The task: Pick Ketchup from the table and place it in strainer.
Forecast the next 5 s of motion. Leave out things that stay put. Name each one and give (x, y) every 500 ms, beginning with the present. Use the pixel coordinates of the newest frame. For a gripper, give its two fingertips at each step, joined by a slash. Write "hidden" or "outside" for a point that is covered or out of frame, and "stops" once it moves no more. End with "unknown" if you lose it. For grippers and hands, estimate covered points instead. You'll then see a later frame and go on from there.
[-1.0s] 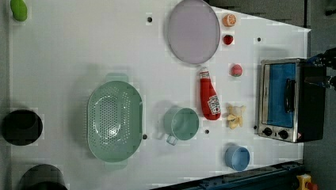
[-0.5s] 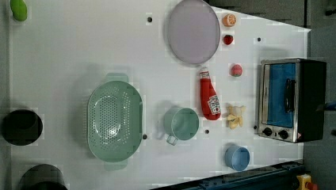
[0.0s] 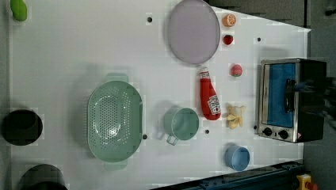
red ketchup bottle: (209, 96) (209, 96) (209, 96) (209, 96) (209, 96) (215, 96) (244, 93) (246, 80) (151, 111) (126, 124) (119, 125)
black robot gripper: (292, 88)/(301, 110) (253, 94)/(272, 103) (216, 98)/(244, 97) (207, 101)/(232, 98) (199, 103)/(221, 100) (206, 104)/(225, 101) (234, 101)/(252, 98) (231, 92)/(248, 92) (138, 123)/(156, 119) (113, 135)/(133, 133) (121, 128)/(146, 126)

